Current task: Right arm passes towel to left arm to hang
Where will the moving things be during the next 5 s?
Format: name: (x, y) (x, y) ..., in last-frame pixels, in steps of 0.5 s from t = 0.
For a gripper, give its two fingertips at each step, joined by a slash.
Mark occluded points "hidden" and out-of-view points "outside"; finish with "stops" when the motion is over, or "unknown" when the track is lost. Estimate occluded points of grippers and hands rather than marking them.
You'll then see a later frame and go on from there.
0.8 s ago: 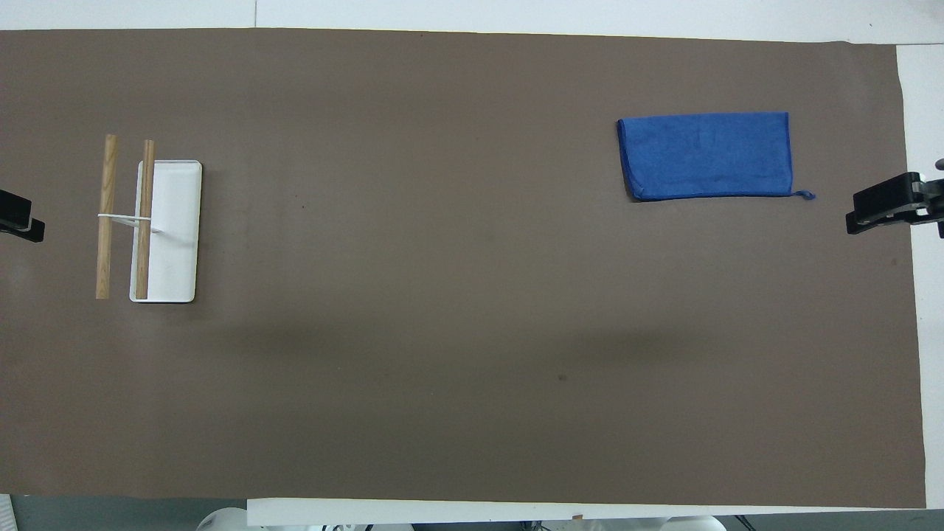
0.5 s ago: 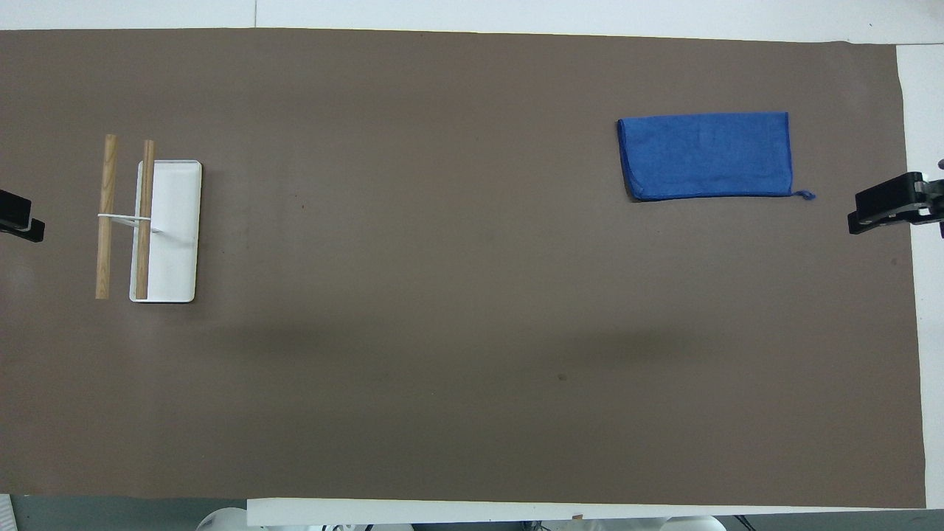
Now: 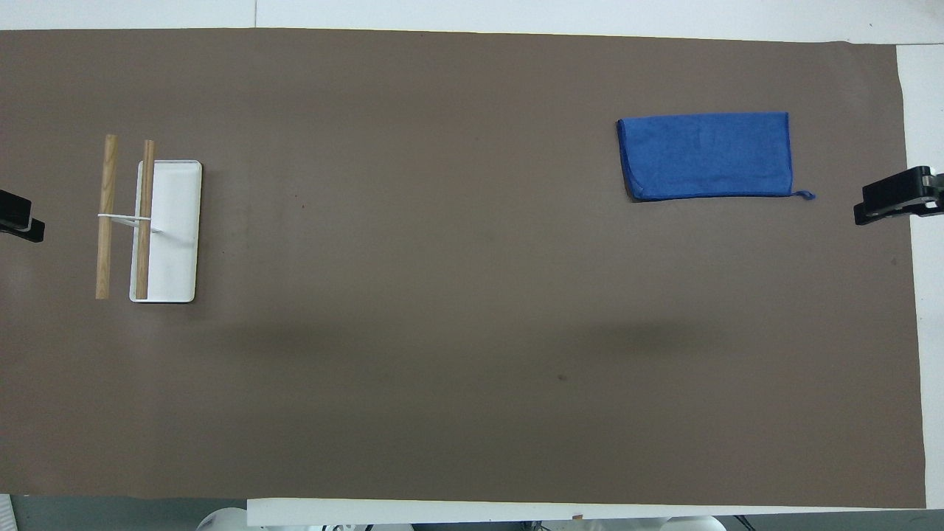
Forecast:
blue towel: (706, 155) (706, 155) (706, 155) (706, 155) (705, 156) (701, 160) (680, 162) (572, 185) (422, 224) (367, 234) (361, 239)
robot's left gripper: (32, 232)/outside (32, 232)/outside (32, 232)/outside (32, 232)/outside (32, 232)/outside (32, 232)/outside (63, 258)/outside (148, 225)/(86, 266) (241, 160)/(221, 230) (303, 168)/(291, 234) (310, 208)/(296, 257)
robot's right gripper: outside/(866, 213) (787, 138)/(722, 144) (757, 149)/(704, 156) (752, 167)/(702, 172) (744, 173)/(697, 178) (722, 175)/(714, 176) (721, 166)/(714, 166) (591, 177)/(585, 174) (430, 205)/(426, 198) (376, 226)/(371, 219) (380, 224)/(376, 216)

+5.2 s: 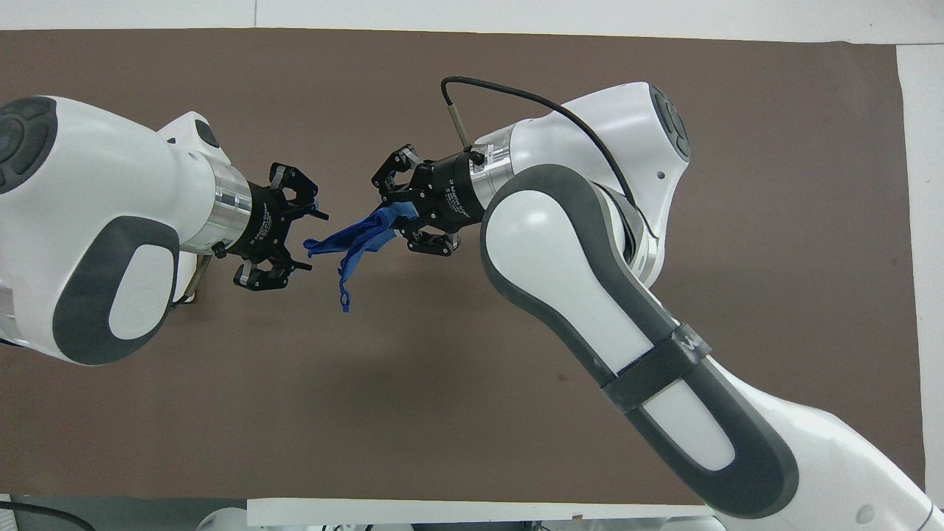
blue towel: (360, 239) (360, 239) (364, 238) (356, 245) (312, 212) (161, 185) (110, 176) (110, 175) (115, 177) (129, 179) (140, 180)
robot's left gripper: (318, 217)/(303, 262) (317, 228)/(308, 254) (312, 238)/(311, 239) (307, 216)/(307, 218) (243, 182)/(242, 184) (71, 143)/(70, 144) outside (4, 178)/(2, 179) (28, 173)/(27, 175) (35, 209)/(18, 228) outside
robot's right gripper: (380, 224)/(376, 216) (380, 224)/(376, 217) (382, 227)/(377, 219) (416, 236)/(390, 204) (616, 176)/(555, 157) (920, 188)/(826, 186) outside/(883, 225) outside/(863, 230) outside/(862, 233) outside/(854, 233) outside/(852, 232)

